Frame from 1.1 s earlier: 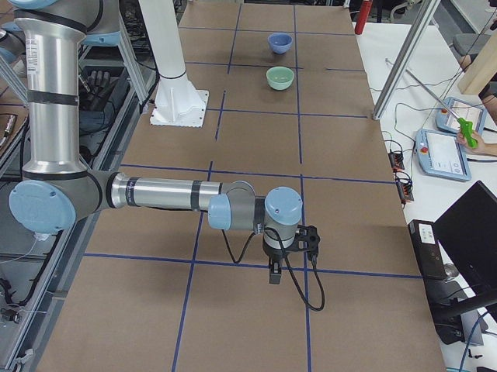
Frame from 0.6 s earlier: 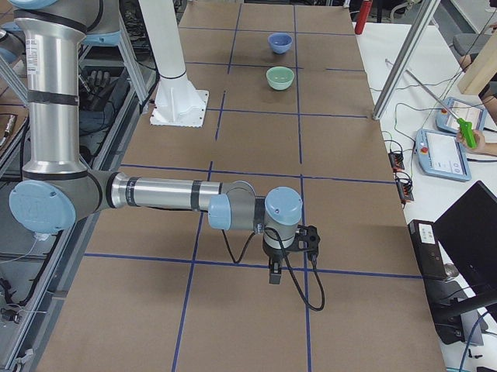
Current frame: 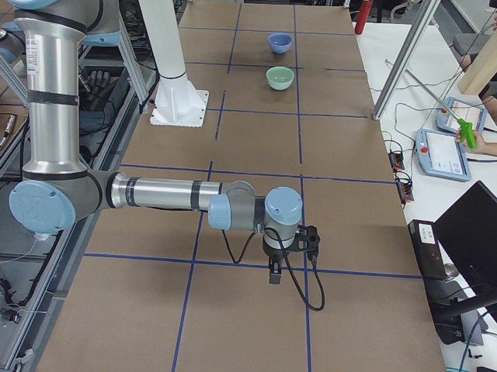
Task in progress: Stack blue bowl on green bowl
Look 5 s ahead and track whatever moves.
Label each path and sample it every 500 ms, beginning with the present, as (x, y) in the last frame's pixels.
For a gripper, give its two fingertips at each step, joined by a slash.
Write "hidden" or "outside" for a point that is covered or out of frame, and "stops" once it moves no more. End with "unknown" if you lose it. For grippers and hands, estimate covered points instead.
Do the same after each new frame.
blue bowl: (280, 43) (280, 43) (280, 43) (280, 43) (278, 40) (276, 34) (278, 21) (279, 22) (281, 42) (282, 61) (281, 69)
right gripper: outside (281, 22)/(281, 19) (280, 27)/(280, 23) (279, 35)/(279, 32) (278, 36)/(278, 33) (276, 30)/(276, 29) (277, 17)/(277, 15) (278, 17)/(278, 15) (279, 37)/(279, 35) (279, 56)/(279, 55) (279, 61)/(279, 58)

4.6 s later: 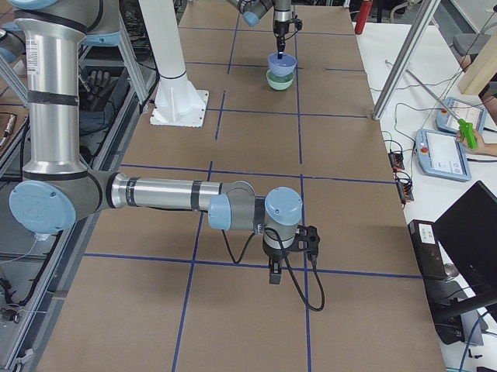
blue bowl: (282, 64) (281, 70) (280, 74) stops
right gripper: (280, 59)/(280, 57) (279, 61)/(279, 58) (280, 57)/(280, 53) (287, 36)/(287, 33) (293, 15)/(293, 12) outside outside outside outside outside outside

